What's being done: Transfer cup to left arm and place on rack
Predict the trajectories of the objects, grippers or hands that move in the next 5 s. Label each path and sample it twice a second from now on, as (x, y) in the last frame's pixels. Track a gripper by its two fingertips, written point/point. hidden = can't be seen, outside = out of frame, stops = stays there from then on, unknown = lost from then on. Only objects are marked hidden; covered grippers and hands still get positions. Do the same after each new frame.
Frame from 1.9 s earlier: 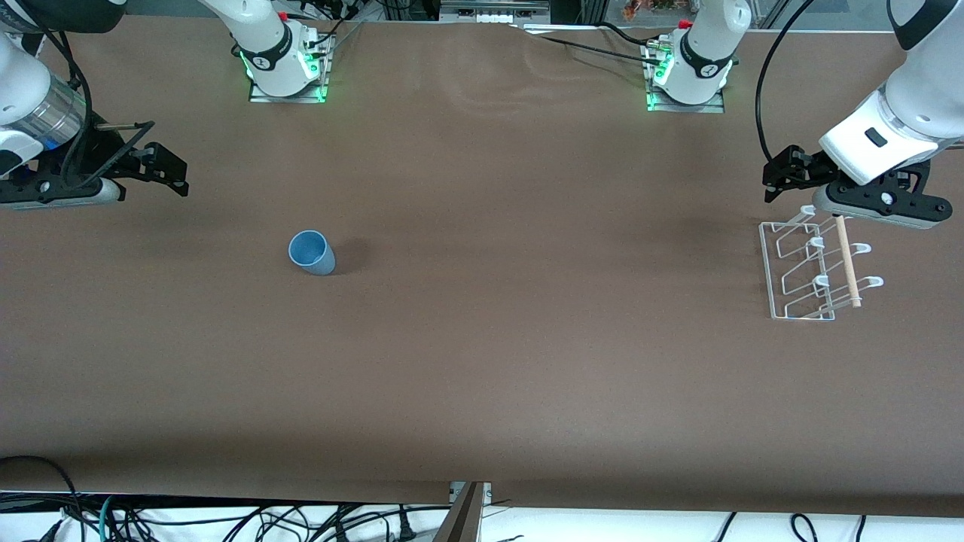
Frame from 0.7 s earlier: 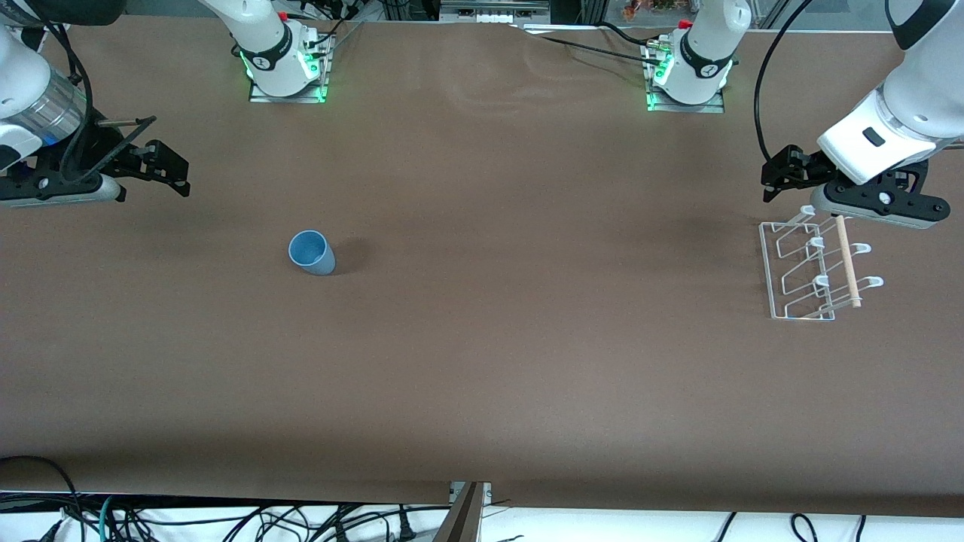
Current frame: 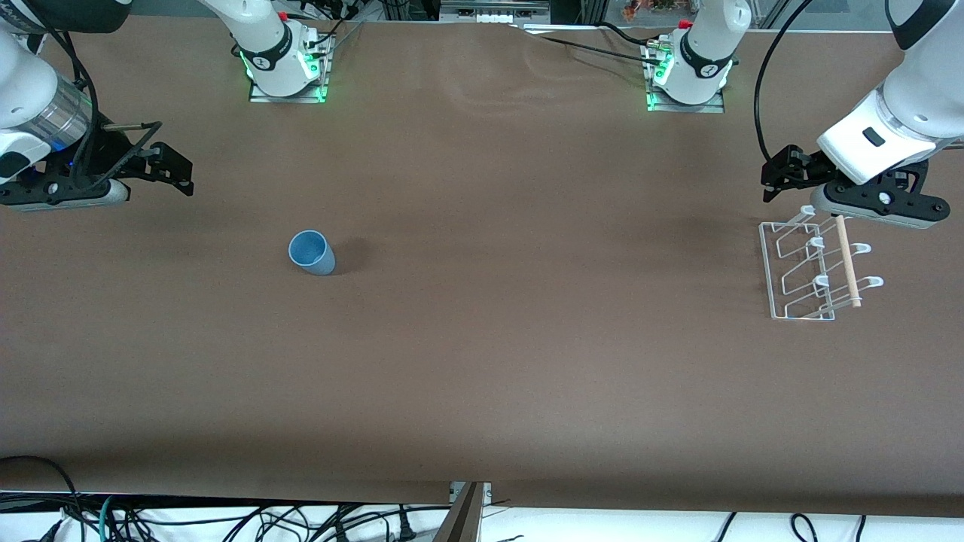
blue cup: (312, 253) (312, 253) (312, 253) (312, 253) (312, 253) (312, 253) (311, 254) (317, 257) (384, 263) (479, 276) (507, 276)
robot's left gripper: (767, 197)/(829, 209) (767, 197)/(829, 209) (767, 197)/(829, 209) (766, 197)/(828, 210) (765, 199)/(827, 212) (765, 200)/(827, 212) (765, 200)/(827, 212) (765, 200)/(827, 213) (748, 201)/(807, 216) (682, 209)/(728, 233) (637, 221)/(664, 261)
robot's right gripper: (132, 196)/(189, 192) (133, 197)/(190, 192) (159, 217)/(212, 213) (209, 243)/(255, 238) (256, 248)/(297, 241) (268, 255)/(307, 247) (292, 257)/(301, 255) (293, 259)/(295, 258) (370, 257)/(372, 258) (471, 265)/(473, 266) (511, 270)/(512, 272)

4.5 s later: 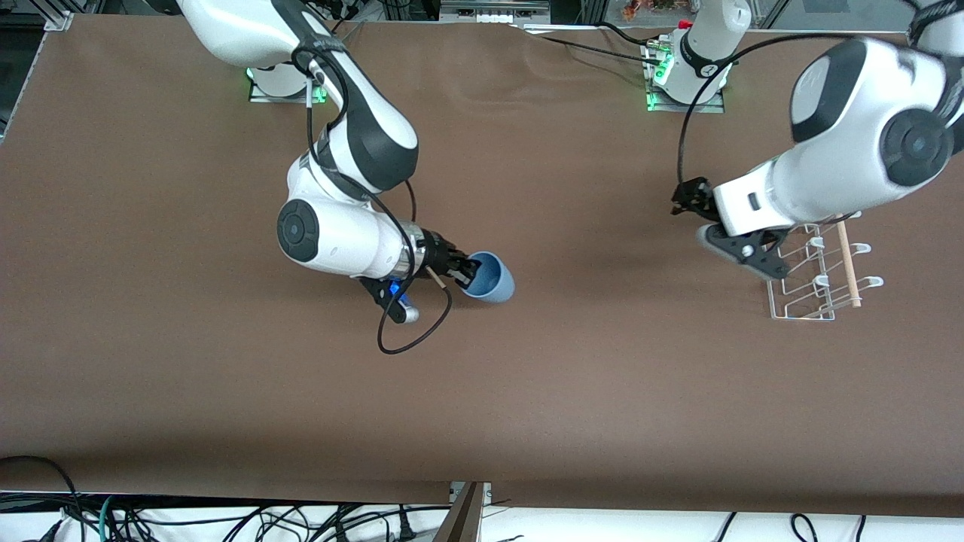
blue cup: (487, 277) (508, 276) (530, 276) (539, 274) (547, 267) (547, 268) (548, 267) (583, 270) hidden hidden (789, 259)
robot's left gripper: (675, 210)/(720, 235) (636, 222)/(661, 263) (596, 232)/(609, 284) (566, 244)/(577, 297) (542, 248)/(553, 301) (537, 253)/(546, 298) (537, 254)/(545, 295) (573, 256)/(581, 295) (638, 248)/(656, 280) (705, 253)/(728, 283) (791, 244)/(816, 274)
robot's right gripper: (476, 264)/(478, 266) (512, 269)/(513, 272) (530, 257)/(531, 259) (533, 255)/(534, 258) (544, 248)/(545, 250) (544, 247)/(545, 249) (497, 268)/(506, 293) (359, 287)/(370, 333) (247, 276)/(264, 315) (172, 243)/(205, 269) (140, 211)/(185, 227)

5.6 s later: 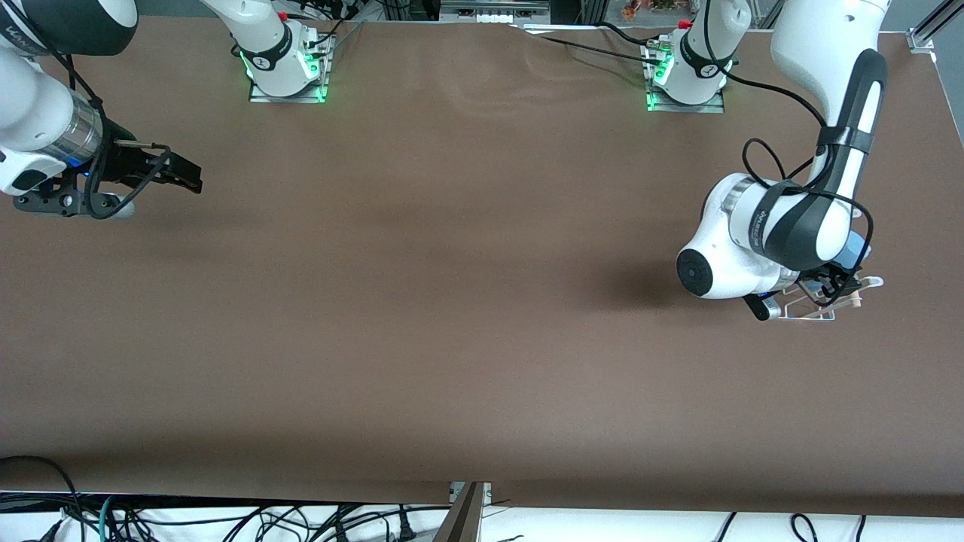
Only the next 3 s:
blue cup: (845, 251) (848, 250) (852, 254) (838, 270) (806, 297) hidden hidden
robot's left gripper: (832, 239)/(859, 270) (838, 235)/(863, 265) (852, 243)/(876, 273) (843, 248)/(864, 279) (839, 245)/(866, 283) (819, 244)/(856, 278) (786, 245)/(834, 270)

